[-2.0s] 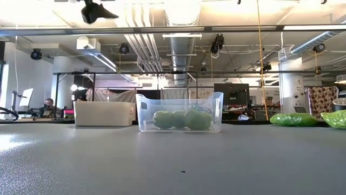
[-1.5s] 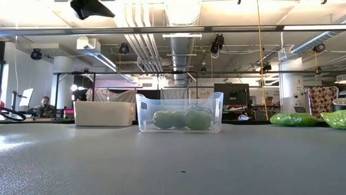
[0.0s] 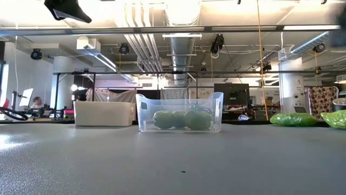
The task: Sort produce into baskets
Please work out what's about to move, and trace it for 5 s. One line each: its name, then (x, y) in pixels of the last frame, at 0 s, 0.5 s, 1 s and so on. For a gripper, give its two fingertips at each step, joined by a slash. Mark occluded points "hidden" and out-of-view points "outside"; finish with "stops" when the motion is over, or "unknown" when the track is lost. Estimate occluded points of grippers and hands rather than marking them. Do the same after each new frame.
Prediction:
green cucumber: hidden (221, 55) (175, 92) (174, 126) (177, 125) (176, 127) (176, 127) (154, 122) (97, 53) hidden hidden
robot's left gripper: (90, 20)/outside (92, 12)/outside (97, 21)/outside (121, 28)/(113, 3) (154, 39)/(140, 12) (167, 75)/(147, 56) (176, 119)/(166, 126) (156, 140)/(152, 145) outside outside outside
robot's right gripper: outside (232, 81)/(229, 84) (181, 116)/(187, 117) (181, 88)/(195, 99) outside/(260, 9) outside/(283, 6) outside outside outside/(245, 10) (224, 8)/(237, 27) outside/(258, 24)

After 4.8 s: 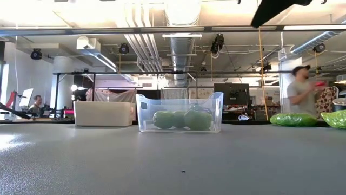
light green gourd: hidden hidden hidden hidden hidden hidden hidden (285, 96) (211, 117) (186, 125) (185, 126)
robot's left gripper: outside outside outside (4, 32)/outside outside outside (125, 2)/outside (101, 10)/outside (91, 11)/outside (112, 28)/(96, 10) (155, 78)/(144, 70)
robot's right gripper: outside/(252, 27) outside/(259, 24) outside/(259, 24) outside/(320, 15) outside outside outside (268, 95)/(264, 96) (185, 113)/(190, 115) (180, 65)/(192, 80) outside/(254, 0)

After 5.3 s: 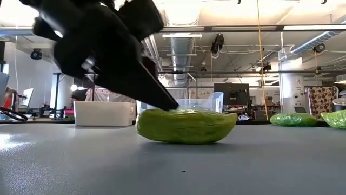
light green gourd: (185, 126) (174, 107) (122, 34) hidden hidden hidden hidden hidden hidden hidden hidden
glossy green cucumber: (294, 120) (294, 120) (294, 120) (294, 120) (294, 120) (294, 120) (294, 120) (292, 116) (289, 111) (259, 69) (296, 60)
robot's left gripper: (176, 107)/(170, 107) (192, 129)/(193, 133) (83, 31)/(67, 17) outside outside outside (107, 44)/(99, 29) (139, 62)/(140, 56) (131, 55)/(130, 49) (109, 54)/(107, 46) (98, 40)/(91, 24)
robot's right gripper: outside outside outside outside/(262, 8) outside/(262, 8) (251, 50)/(271, 48) (262, 96)/(279, 92) (277, 121)/(291, 115) (278, 111)/(284, 109) (242, 69)/(248, 69) (277, 59)/(281, 63)

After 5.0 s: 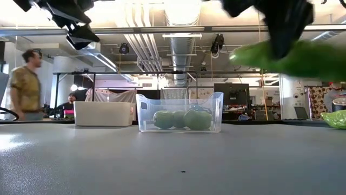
glossy green cucumber: (296, 60) (243, 121) (225, 123) (210, 125) (209, 125) (206, 124) (192, 93) (101, 31) (27, 42) hidden hidden
robot's left gripper: (98, 40)/(91, 24) (71, 39)/(63, 15) (80, 38)/(71, 6) (121, 51)/(93, 25) (175, 85)/(149, 83) (187, 133)/(168, 144) (177, 108)/(171, 108) (86, 25)/(73, 15) outside outside outside
robot's right gripper: (277, 59)/(281, 63) (210, 119)/(218, 118) (165, 103)/(191, 107) outside outside outside outside outside outside outside outside

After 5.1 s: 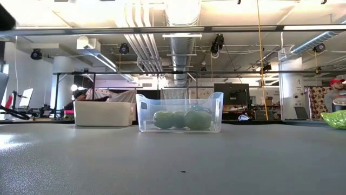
glossy light green gourd: (337, 119) (337, 119) (337, 119) (337, 119) (337, 119) (338, 120) (330, 119) (284, 119) (215, 122) (181, 124) (155, 125)
robot's left gripper: outside outside outside (135, 40)/(131, 23) (149, 62)/(147, 56) (143, 29)/(144, 20) (110, 4)/outside (93, 28)/(90, 3) (60, 49)/(34, 17) (51, 68)/(14, 45) (111, 80)/(80, 61)
robot's right gripper: outside outside (302, 12)/(324, 22) (320, 88)/(335, 75) (332, 113)/outside outside (336, 124)/(344, 119) (295, 107)/(304, 109) (215, 123)/(223, 126) (123, 115)/(146, 116) (149, 29)/(181, 55)

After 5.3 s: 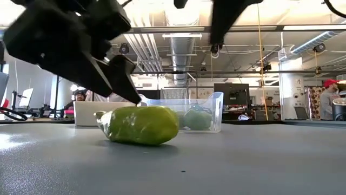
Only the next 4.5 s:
glossy light green gourd: (139, 125) (139, 115) (124, 75) hidden hidden hidden hidden hidden hidden hidden
robot's left gripper: (136, 101)/(109, 95) (139, 144)/(114, 151) (103, 76)/(89, 69) outside outside outside outside outside outside (130, 1)/outside
robot's right gripper: (181, 11)/(214, 45) outside/(243, 36) outside/(234, 19) (180, 16)/(197, 23) (182, 13)/(197, 20) outside outside outside/(187, 9) (237, 14)/(234, 23) (248, 32)/(250, 48)

